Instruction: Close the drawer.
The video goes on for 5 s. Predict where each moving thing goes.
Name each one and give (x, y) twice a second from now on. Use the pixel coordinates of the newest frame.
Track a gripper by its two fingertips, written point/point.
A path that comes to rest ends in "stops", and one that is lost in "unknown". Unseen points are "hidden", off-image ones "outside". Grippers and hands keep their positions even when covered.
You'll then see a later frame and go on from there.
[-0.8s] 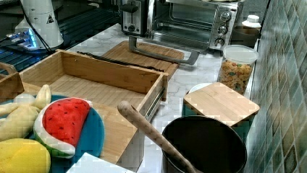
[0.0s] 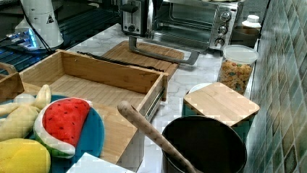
wooden drawer with black handle: (94, 86) (94, 86) (94, 86) (94, 86) (94, 87) (93, 87) (93, 87) (89, 90) (77, 101) (50, 123) (49, 124)
black robot gripper: (156, 8)/(158, 6) (148, 25)/(150, 23) (143, 39)/(146, 37) (145, 49)/(148, 47) (144, 57)/(146, 55) (136, 62)/(138, 60) (128, 67)/(130, 65) (127, 70)/(129, 68) (118, 80)/(121, 79) (95, 102)/(98, 100) (94, 103)/(97, 101)

